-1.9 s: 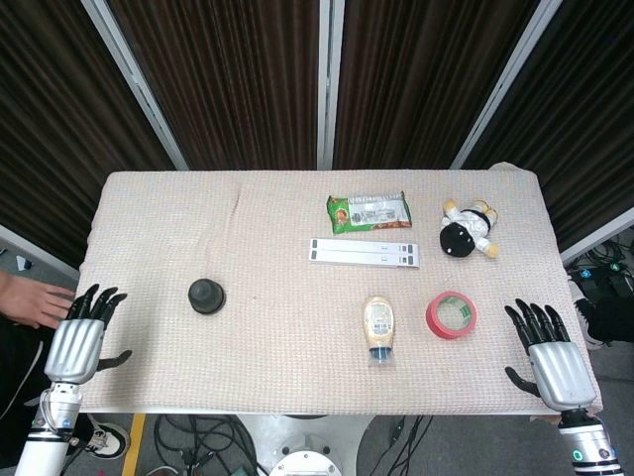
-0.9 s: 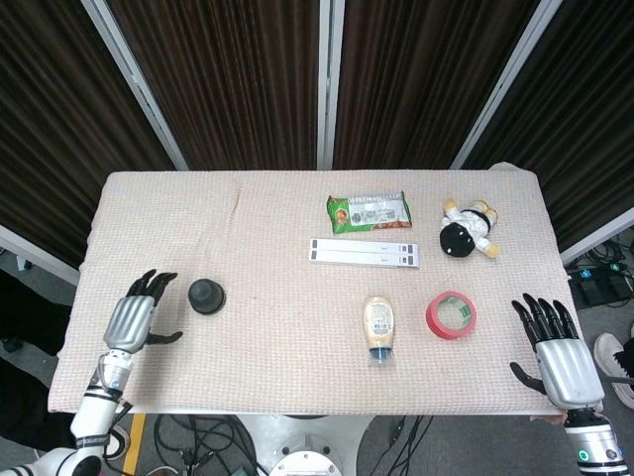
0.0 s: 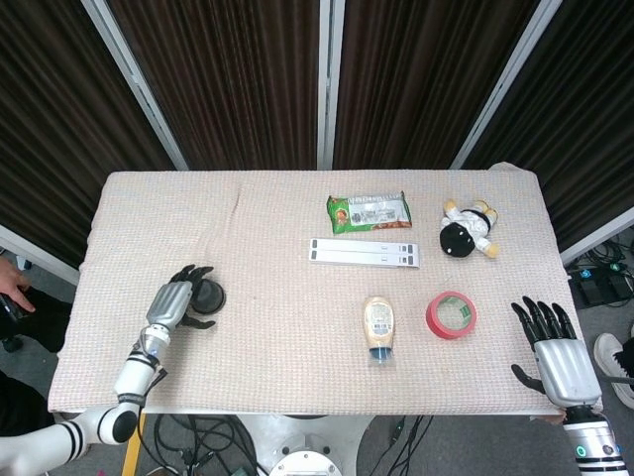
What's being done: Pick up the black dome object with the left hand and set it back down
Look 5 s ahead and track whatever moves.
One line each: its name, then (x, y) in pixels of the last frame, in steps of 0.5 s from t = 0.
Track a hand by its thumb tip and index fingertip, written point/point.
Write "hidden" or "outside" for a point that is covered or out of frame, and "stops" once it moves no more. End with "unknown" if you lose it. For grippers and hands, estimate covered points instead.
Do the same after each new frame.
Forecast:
black dome cup: (206, 296) (206, 296) (206, 296) (207, 298) (208, 291) (207, 247) (208, 252) (208, 243) (203, 278) (238, 288) (199, 254)
black round dice tray: (208, 297) (208, 297) (208, 297) (209, 299) (210, 293) (209, 249) (209, 254) (210, 245) (204, 280) (239, 290) (200, 256)
left robot hand: (215, 322)/(213, 268) (218, 319)/(217, 265) (217, 318)/(216, 265) (218, 317)/(217, 265) (221, 310)/(220, 263) (219, 269)/(216, 227) (218, 275)/(220, 231) (219, 265)/(221, 222) (212, 299)/(218, 258) (243, 313)/(256, 270) (208, 276)/(215, 232)
human hand on the left: (34, 309)/(29, 288) (22, 371)/(7, 386) (26, 372)/(10, 383) (11, 351)/(3, 355) outside outside outside outside outside outside outside

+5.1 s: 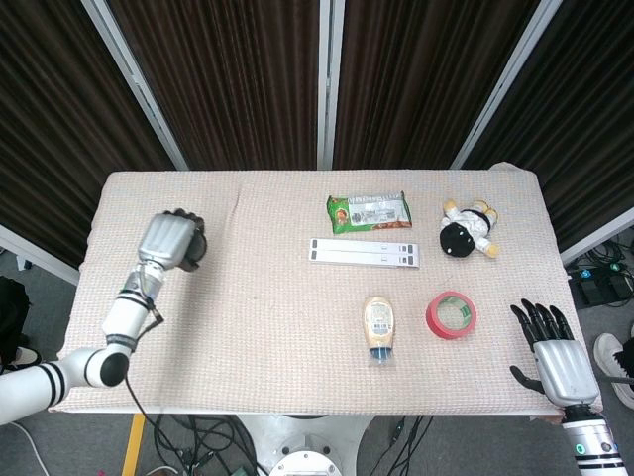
black dome cup: (187, 245) (235, 280) (212, 272) (204, 267) (203, 277) (226, 290) (226, 292) (226, 294) (226, 294) (229, 295) (213, 278)
black round dice tray: (189, 247) (236, 282) (213, 274) (206, 269) (204, 279) (227, 292) (227, 293) stops
left robot hand: (198, 266)/(203, 222) (241, 302)/(254, 260) (221, 293)/(229, 251) (215, 288)/(221, 246) (214, 297)/(218, 256) (236, 309)/(241, 271) (234, 310)/(242, 272) (235, 313)/(250, 265) (220, 310)/(241, 260) (222, 311)/(243, 260) (211, 296)/(226, 244)

